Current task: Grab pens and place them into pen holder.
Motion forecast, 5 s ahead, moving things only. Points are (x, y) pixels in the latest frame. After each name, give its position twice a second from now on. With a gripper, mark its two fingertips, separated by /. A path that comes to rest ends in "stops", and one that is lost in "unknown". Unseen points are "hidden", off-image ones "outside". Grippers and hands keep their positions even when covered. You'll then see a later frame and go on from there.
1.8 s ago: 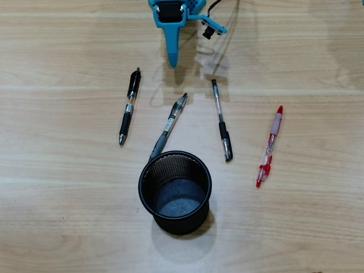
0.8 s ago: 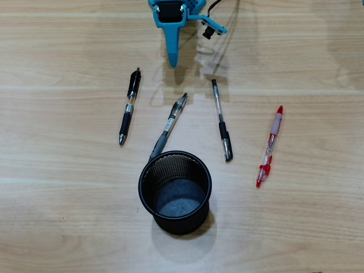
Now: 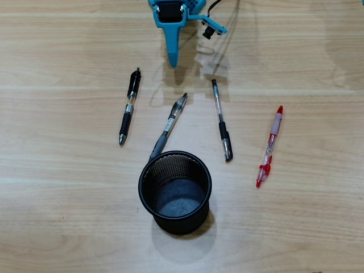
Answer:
black retractable pen: (130, 106) (130, 106) (130, 106) (130, 106) (130, 106) (130, 106) (130, 106) (130, 106) (130, 106) (130, 106) (128, 99)
blue robot gripper: (173, 67)/(173, 65) (170, 49)/(171, 48) (171, 25)/(173, 25) (173, 32)/(179, 33) (169, 26)/(176, 27) (138, 35)/(145, 36) (127, 73)/(135, 75) (122, 94)/(137, 96) (121, 100)/(139, 102) (124, 106)/(136, 108) (123, 102)/(133, 104)

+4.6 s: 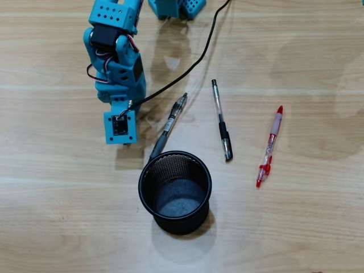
black retractable pen: (130, 106) (127, 97) (123, 54) (161, 53) (187, 82) (190, 123) (176, 163) (175, 189) (175, 202) stops
blue robot gripper: (125, 107)/(135, 109) (122, 101)/(132, 103) (117, 65)/(128, 66) (155, 59)/(168, 58) (180, 84)/(196, 83) (182, 125)/(200, 124) (169, 164)/(185, 163) (156, 159)/(180, 158) (163, 119)/(183, 119) (189, 61)/(195, 61) (209, 55)/(215, 53)

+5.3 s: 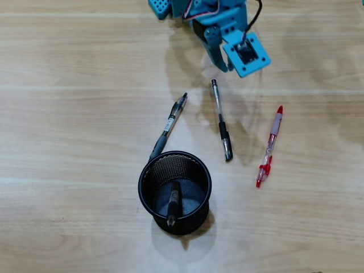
clear capped pen with black grip: (221, 121) (221, 121) (221, 121) (221, 121) (223, 120) (226, 117) (215, 93) (203, 54) (202, 67) (185, 107) (176, 145)
blue robot gripper: (225, 72)/(231, 70) (201, 104)/(220, 100) (210, 118)/(233, 111) (214, 119)/(236, 113) (215, 121)/(233, 115) (221, 117)/(229, 113) (209, 95)/(219, 91) (197, 58)/(208, 55) (194, 73)/(207, 72) (177, 113)/(192, 112) (162, 133)/(182, 132)

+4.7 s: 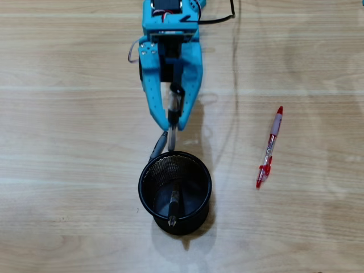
clear capped pen with black grip: (173, 125) (178, 158) (182, 190) (184, 203) stops
blue robot gripper: (166, 130)/(181, 129) (159, 135)/(182, 134) (152, 141)/(183, 139) (156, 107)/(180, 106) (167, 77)/(178, 77) (174, 93)/(182, 93) (171, 110)/(181, 110) (167, 115)/(179, 115) (163, 119)/(178, 121) (161, 124)/(177, 126) (159, 124)/(170, 126)

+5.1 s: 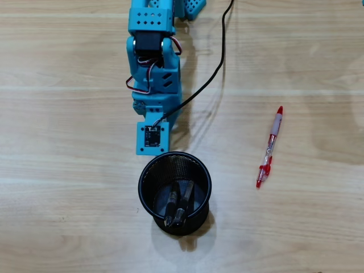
retractable pen with grey grip: hidden hidden (150, 58) (169, 49) (181, 52) (184, 123) (165, 170) (160, 185) (162, 201) stops
blue robot gripper: (159, 123)/(168, 126) (147, 87)/(158, 88) (146, 59)/(158, 60) (159, 54)/(173, 55) (171, 56)/(180, 60) (175, 129)/(189, 131) (157, 173)/(173, 175) (158, 152)/(171, 153) (166, 109)/(177, 109) (229, 84)/(237, 83) (288, 73)/(294, 71)

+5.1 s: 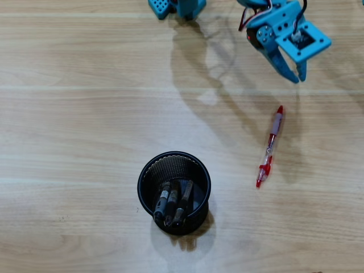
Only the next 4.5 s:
red pen: (270, 147) (270, 147) (270, 147) (270, 147) (270, 147) (270, 147) (261, 129) (253, 111) (222, 52) (206, 88)
blue robot gripper: (297, 82)/(303, 81) (274, 112)/(282, 110) (273, 123)/(282, 121) (268, 140)/(286, 135) (260, 144)/(286, 138) (262, 152)/(282, 146) (255, 132)/(270, 127) (248, 111)/(258, 109) (216, 55)/(227, 53) (197, 92)/(209, 86)

